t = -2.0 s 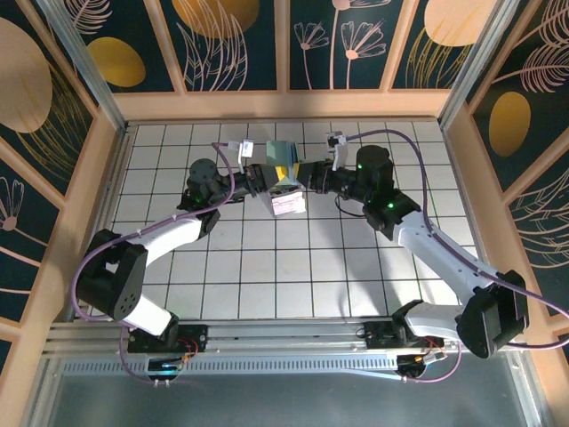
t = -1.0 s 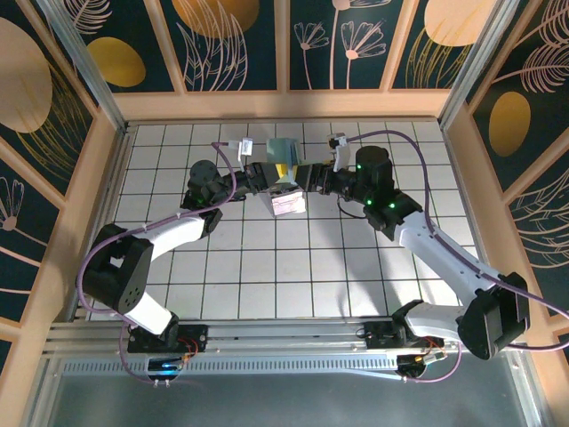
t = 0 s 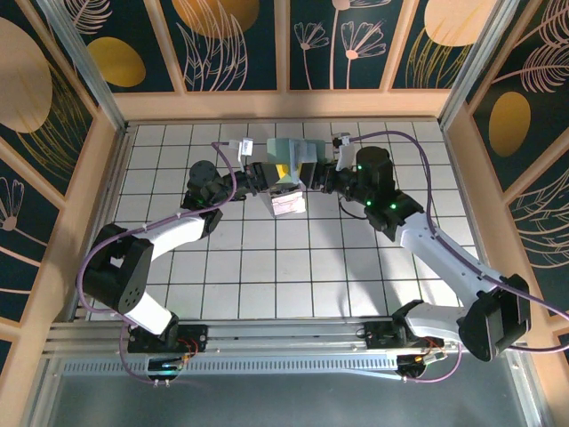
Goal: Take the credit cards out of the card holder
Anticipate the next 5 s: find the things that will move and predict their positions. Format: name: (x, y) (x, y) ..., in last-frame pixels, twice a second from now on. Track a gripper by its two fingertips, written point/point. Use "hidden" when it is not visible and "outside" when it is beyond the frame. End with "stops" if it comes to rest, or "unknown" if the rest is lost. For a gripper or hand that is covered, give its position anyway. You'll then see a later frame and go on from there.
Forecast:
green card holder: (295, 160) (293, 161) (295, 165) (297, 167) (292, 166) (288, 166) (291, 176) (294, 211) (294, 226) (291, 224) (286, 217)
black credit card: hidden hidden hidden hidden (284, 165) (282, 167) (283, 177) (284, 212) (284, 226) (279, 226) (277, 218)
robot's left gripper: (287, 167)/(287, 167) (287, 168)/(288, 168) (286, 168)/(289, 170) (288, 165)/(293, 170) (289, 165)/(296, 170) (288, 171)/(295, 174) (286, 179)/(287, 179) (287, 221)/(289, 221) (284, 232)/(286, 231) (279, 231)/(281, 230) (277, 223)/(279, 222)
robot's right gripper: (300, 166)/(313, 165) (305, 166)/(309, 166) (308, 169)/(309, 169) (301, 170)/(302, 170) (301, 169)/(302, 169) (303, 167)/(304, 167) (309, 171)/(323, 171) (314, 186)/(325, 186) (295, 214)/(299, 215) (297, 224)/(298, 224) (303, 220)/(304, 220)

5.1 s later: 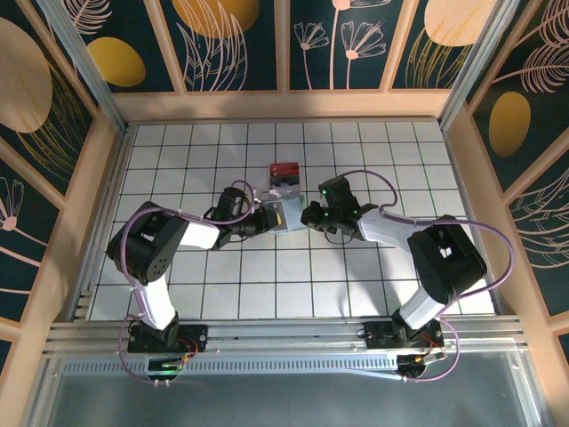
green card holder: (284, 215) (286, 222) (286, 227) (285, 231) (287, 232) (291, 234) (295, 238) stops
black credit card: (276, 216) (278, 222) (278, 226) (278, 230) (278, 230) (283, 233) stops
robot's left gripper: (277, 221)/(278, 220) (279, 228)/(281, 227) (275, 233)/(283, 231) (254, 222)/(267, 220) (257, 226)/(271, 224) (269, 229)/(277, 228) (269, 230)/(274, 230) (271, 232)/(277, 232) (271, 238)/(276, 238) stops
robot's right gripper: (303, 219)/(304, 220) (304, 214)/(305, 215) (300, 219)/(303, 220) (297, 216)/(302, 218) (288, 213)/(293, 215) (300, 226)/(305, 229) (300, 217)/(305, 219) (290, 229)/(295, 232) stops

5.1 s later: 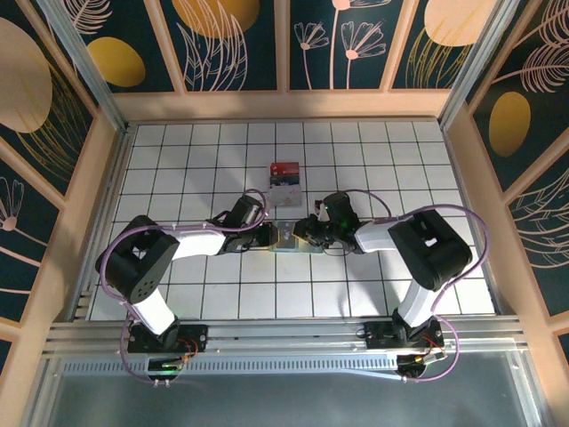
black credit card: (286, 235) (285, 234) (284, 232) (285, 233) (287, 233) (292, 232) (296, 231) (300, 230) (301, 228) (302, 227) (304, 218)
robot's left gripper: (273, 236)/(276, 236) (272, 235)/(275, 235) (272, 235)/(275, 235) (271, 235)/(275, 235) (273, 235)/(277, 235) (273, 235)/(276, 235) (274, 236)/(277, 235) (271, 230)/(278, 230) (286, 233)/(291, 233) (290, 234)/(294, 235) (277, 216)/(291, 217)
robot's right gripper: (292, 232)/(296, 235) (290, 229)/(292, 231) (288, 229)/(290, 231) (288, 230)/(290, 231) (292, 231)/(292, 232) (295, 232)/(295, 232) (305, 231)/(305, 232) (307, 230)/(307, 230) (306, 226)/(306, 227) (301, 229)/(301, 229) (307, 222)/(307, 222)

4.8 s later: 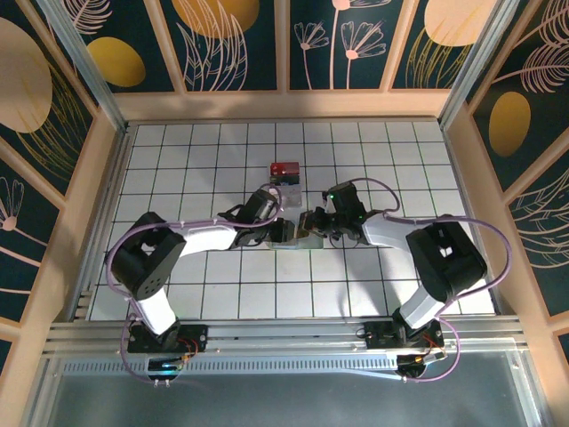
black credit card: (304, 225) (304, 207) (303, 196) (300, 193) (298, 191) (294, 189) (288, 184) (284, 177) (285, 176) (285, 170) (284, 177)
robot's left gripper: (283, 230)/(292, 231) (261, 196)/(280, 196) (281, 184)/(292, 185) (289, 184)/(293, 185) (292, 184)/(292, 184) (293, 181)/(293, 181) (283, 173)/(283, 173) (278, 172)/(278, 172) (279, 171)/(279, 171) (263, 146)/(283, 158) (267, 136)/(282, 166)
robot's right gripper: (305, 227)/(305, 227) (307, 211)/(307, 211) (301, 199)/(302, 199) (295, 197)/(295, 197) (297, 194)/(297, 194) (296, 192)/(296, 192) (302, 198)/(303, 198) (289, 197)/(289, 196) (287, 183)/(287, 183) (289, 171)/(289, 171) (291, 189)/(291, 189)

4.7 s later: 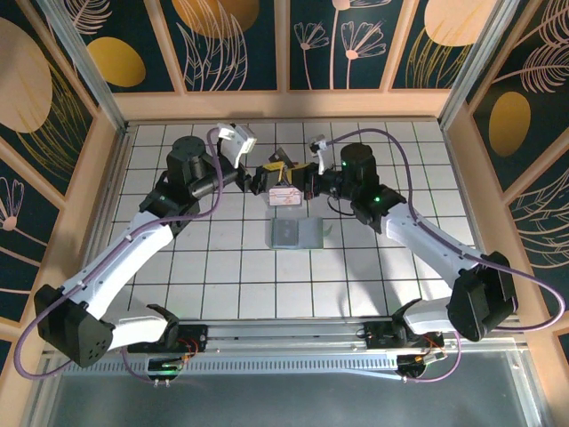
black credit card: (284, 165) (284, 185) (284, 191) (284, 191) (287, 185) (284, 175) (285, 176) (285, 177) (284, 177) stops
robot's left gripper: (256, 137)/(281, 163) (272, 144)/(280, 172) (283, 165)/(281, 189) (281, 187)/(280, 190) (278, 186)/(278, 186) (276, 176)/(276, 176) (277, 174)/(277, 174) (277, 177)/(277, 177) (276, 177)/(276, 177) (272, 178)/(272, 178) (269, 175)/(271, 181)
robot's right gripper: (288, 173)/(288, 173) (292, 195)/(292, 195) (289, 197)/(289, 197) (291, 198)/(291, 198) (305, 193)/(318, 185) (341, 172)/(359, 171) (346, 171)/(364, 171) (347, 170)/(365, 170) (345, 171)/(363, 172) (341, 172)/(358, 173) (338, 172)/(355, 172)

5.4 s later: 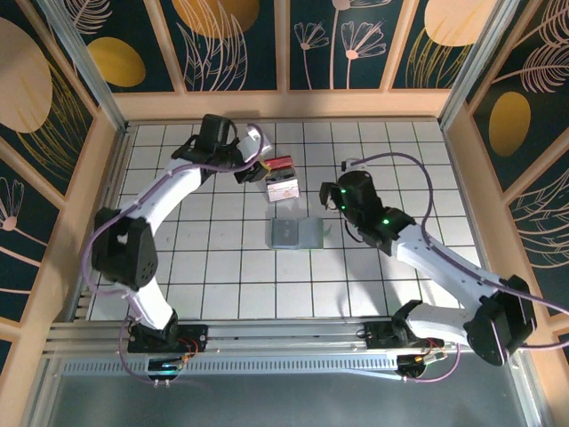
robot's left gripper: (260, 156)/(267, 169) (205, 155)/(237, 160) (177, 192)/(206, 179) (177, 192)/(205, 177) (180, 191)/(207, 176) (180, 184)/(208, 171) (186, 181)/(215, 171) (227, 193)/(259, 196) (251, 215)/(280, 226) (252, 220)/(280, 231) (252, 222)/(280, 232)
robot's right gripper: (326, 187)/(338, 188) (286, 220)/(297, 220) (276, 232)/(291, 231) (276, 238)/(290, 237) (283, 238)/(285, 237) (288, 235)/(294, 234) (301, 233)/(308, 233) (320, 230)/(327, 231) (323, 230)/(329, 232) (311, 218)/(317, 219) (301, 231)/(307, 232)

